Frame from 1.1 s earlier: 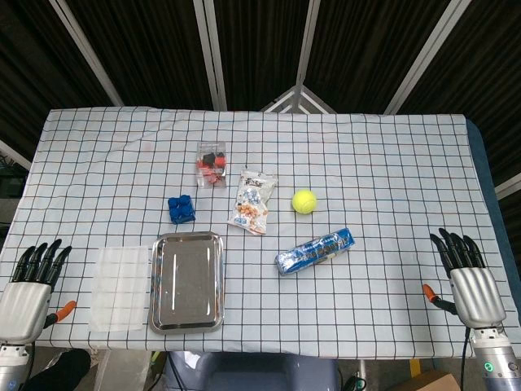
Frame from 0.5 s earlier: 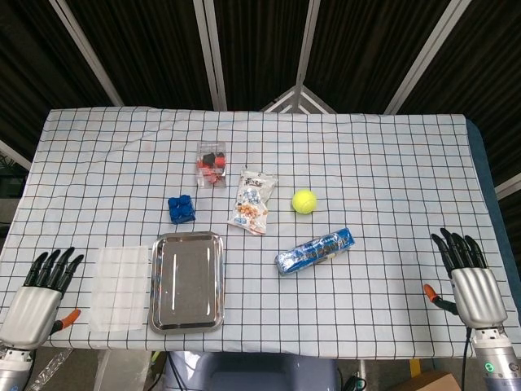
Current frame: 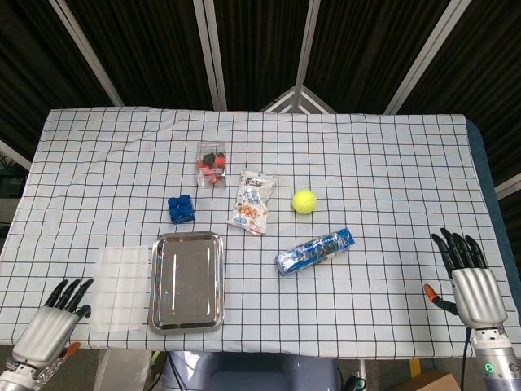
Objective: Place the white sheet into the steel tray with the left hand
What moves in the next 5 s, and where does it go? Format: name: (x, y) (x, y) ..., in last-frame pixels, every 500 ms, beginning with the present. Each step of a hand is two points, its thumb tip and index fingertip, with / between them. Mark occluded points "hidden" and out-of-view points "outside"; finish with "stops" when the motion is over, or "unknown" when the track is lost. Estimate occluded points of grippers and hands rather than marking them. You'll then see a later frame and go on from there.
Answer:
white paper sheet: (120, 288) (120, 288) (120, 288) (120, 284) (122, 279) (141, 278) (162, 278) (176, 277) (183, 281) stops
left robot hand: (79, 345)/(89, 314) (81, 340)/(92, 314) (89, 335)/(100, 311) (98, 325)/(106, 310) (102, 312)/(106, 303) (121, 285)/(124, 277) (145, 278)/(148, 271) (165, 291)/(169, 283) (172, 307)/(177, 300) (177, 316)/(182, 307) (174, 315)/(179, 306)

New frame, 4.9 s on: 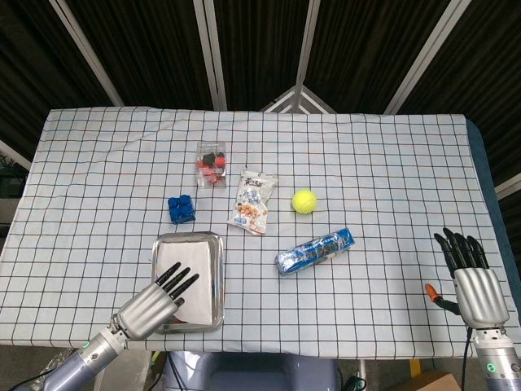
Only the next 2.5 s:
left robot hand: (175, 316)/(179, 307) (172, 312)/(177, 304) (176, 316)/(181, 304) (162, 310)/(191, 278) (151, 314)/(183, 279) (99, 301)/(106, 246)

